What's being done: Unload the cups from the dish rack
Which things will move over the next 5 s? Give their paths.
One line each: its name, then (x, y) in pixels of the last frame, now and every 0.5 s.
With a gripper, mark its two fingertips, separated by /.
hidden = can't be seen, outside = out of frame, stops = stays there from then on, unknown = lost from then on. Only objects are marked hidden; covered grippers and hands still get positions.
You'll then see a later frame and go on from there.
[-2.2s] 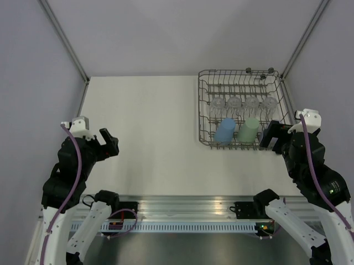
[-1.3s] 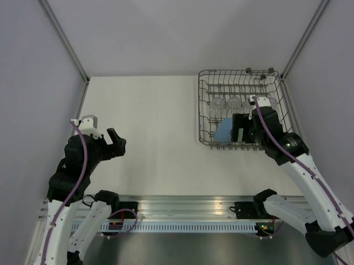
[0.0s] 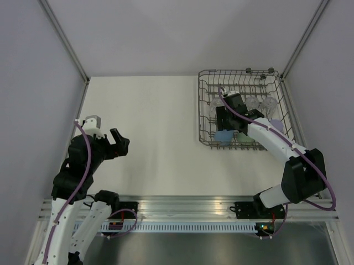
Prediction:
blue plastic cup: (225, 131) (226, 126) (211, 122) (192, 119) (180, 122) (173, 125) (158, 106) (146, 99) (145, 104) (148, 110) (148, 111)
robot's left gripper: (109, 143)/(128, 140) (109, 143)/(128, 140) (132, 136)/(146, 136) (156, 131)/(157, 131) (161, 129)/(160, 130) (162, 127)/(161, 127) (160, 118)/(160, 118) (145, 93)/(145, 93) (153, 102)/(153, 102) (156, 110)/(156, 110) (155, 110)/(157, 110)
robot's right gripper: (221, 126)/(235, 125) (222, 123)/(237, 121) (216, 112)/(230, 110) (198, 116)/(205, 114) (190, 117)/(192, 113) (184, 121)/(186, 116) (186, 116)/(196, 111) (210, 121)/(228, 118) (215, 129)/(234, 126) (217, 133)/(235, 129) (217, 134)/(236, 130)

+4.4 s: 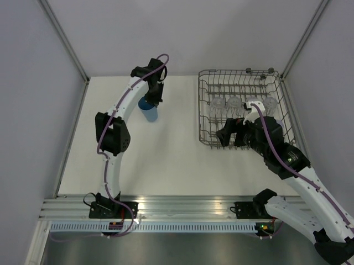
green plastic cup: hidden hidden hidden (248, 131) (248, 131) (248, 131) (248, 131) (249, 130) (249, 125) (225, 110) (207, 106)
robot's left gripper: (156, 107)/(156, 107) (156, 110)/(156, 110) (150, 106)/(162, 108) (128, 91)/(149, 92) (103, 121)/(125, 120) (103, 138)/(124, 136) (107, 136)/(128, 135) (109, 137)/(130, 136) (111, 137)/(131, 137) (144, 128)/(157, 130) (158, 119)/(159, 120)
robot's right gripper: (217, 132)/(235, 129) (217, 134)/(236, 130) (219, 135)/(238, 131) (230, 129)/(252, 128) (234, 128)/(255, 129) (238, 122)/(258, 124) (242, 121)/(262, 123) (246, 123)/(260, 125) (247, 117)/(262, 119) (230, 105)/(242, 104) (221, 102)/(223, 100)

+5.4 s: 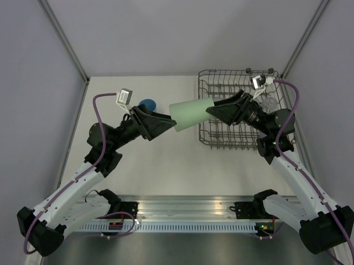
green plastic cup: (192, 114) (187, 111) (182, 98) (178, 91) (176, 102) (175, 110) (173, 114) stops
robot's left gripper: (177, 117)/(175, 121) (183, 120)/(183, 120) (180, 110)/(180, 110) (184, 93)/(184, 93) (183, 105)/(183, 105) (182, 114)/(182, 114) (179, 117)/(179, 117) (178, 116)/(181, 118) (173, 97)/(190, 105) (132, 103)/(155, 105) (111, 135)/(132, 134)
robot's right gripper: (207, 108)/(207, 104) (205, 110)/(205, 106) (210, 104)/(223, 101) (230, 118)/(249, 116) (237, 124)/(258, 122) (237, 124)/(258, 122) (236, 126)/(257, 123) (236, 126)/(257, 123) (239, 123)/(261, 122) (257, 114)/(279, 120) (272, 114)/(292, 123)

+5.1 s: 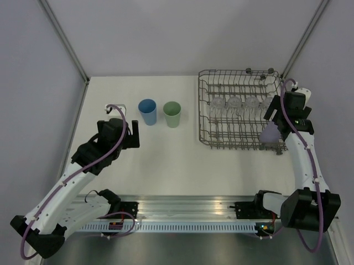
purple plastic cup: (272, 132) (272, 132) (273, 132) (266, 124) (241, 110) (209, 109) (197, 114) (191, 118) (168, 111) (130, 103) (119, 108)
robot's left gripper: (114, 136)/(135, 135) (119, 135)/(140, 136) (122, 135)/(143, 136) (122, 135)/(143, 136) (148, 131)/(164, 134) (177, 126)/(181, 129) (182, 123)/(180, 126) (181, 125)/(181, 125) (166, 107)/(166, 107) (137, 103)/(137, 103) (128, 104)/(128, 104)
robot's right gripper: (272, 115)/(292, 123) (266, 124)/(285, 130) (269, 126)/(283, 131) (268, 116)/(283, 122) (245, 104)/(255, 107) (220, 107)/(223, 107) (207, 113)/(207, 111) (204, 117)/(204, 116) (208, 113)/(219, 112) (214, 126)/(230, 124) (216, 131)/(232, 127)

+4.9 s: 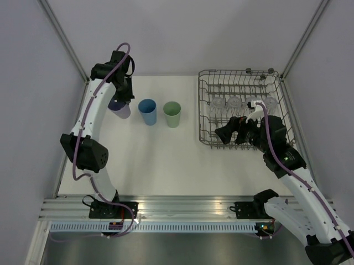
purple plastic cup: (119, 108) (119, 110) (120, 112) (122, 114) stops
robot's left gripper: (128, 104)/(128, 104) (128, 108)/(128, 108) (128, 109)/(128, 109) (130, 109)/(130, 109) (134, 111)/(134, 111) (131, 111)/(131, 111) (131, 111)/(131, 111) (128, 112)/(135, 111) (117, 102)/(136, 100) (99, 109)/(120, 105) (100, 134)/(120, 130)
robot's right gripper: (216, 130)/(232, 126) (216, 133)/(232, 128) (216, 134)/(232, 129) (216, 134)/(232, 129) (216, 134)/(232, 128) (216, 134)/(232, 129) (216, 134)/(232, 129) (216, 135)/(231, 129) (219, 130)/(236, 127) (217, 115)/(236, 115) (211, 100)/(229, 97)

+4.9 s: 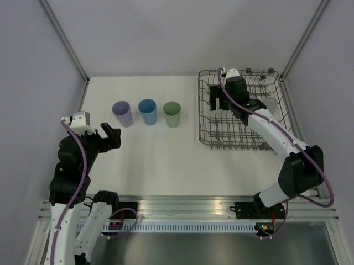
clear plastic cup: (217, 107) (217, 107) (217, 107) (217, 107) (217, 101) (209, 96) (197, 105) (189, 112) (188, 113) (179, 116) (170, 133)
robot's left gripper: (99, 132)/(119, 129) (104, 132)/(123, 129) (107, 132)/(127, 130) (108, 132)/(127, 130) (109, 132)/(128, 130) (129, 125)/(144, 125) (168, 118)/(170, 123) (180, 118)/(179, 122) (183, 119)/(183, 119) (179, 120)/(179, 120) (177, 135)/(177, 135)
robot's right gripper: (212, 103)/(231, 100) (210, 101)/(227, 97) (211, 105)/(227, 101) (212, 105)/(225, 101) (214, 98)/(227, 95) (212, 89)/(225, 87) (203, 103)/(209, 100) (198, 110)/(199, 106) (197, 112)/(199, 107) (205, 112)/(219, 107) (218, 120)/(237, 115)

